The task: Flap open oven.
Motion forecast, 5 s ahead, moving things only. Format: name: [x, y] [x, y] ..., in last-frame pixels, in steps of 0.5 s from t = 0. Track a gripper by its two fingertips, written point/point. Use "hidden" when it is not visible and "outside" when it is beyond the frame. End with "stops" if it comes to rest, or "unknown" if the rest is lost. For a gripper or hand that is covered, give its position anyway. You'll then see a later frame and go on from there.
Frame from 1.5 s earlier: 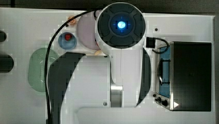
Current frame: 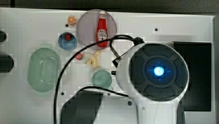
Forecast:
blue oven door with black handle: hidden hidden [164, 72] [164, 72] [164, 72] [164, 72] [164, 72] [160, 72] [152, 71] [145, 70] [145, 70]
gripper: [129, 79]/[124, 73] [149, 81]/[142, 77] [175, 77]/[169, 75] [176, 76]/[170, 75] [170, 74]/[165, 74] [171, 74]/[164, 73] [170, 74]/[164, 73] [163, 72]/[157, 72] [149, 69]/[144, 69] [133, 73]/[129, 73] [132, 73]/[128, 73]

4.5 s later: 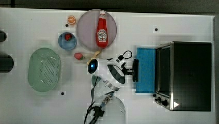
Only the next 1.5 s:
gripper: [133, 73]/[130, 73] [132, 73]/[128, 73] [126, 72]/[122, 70] [120, 60]/[116, 56]

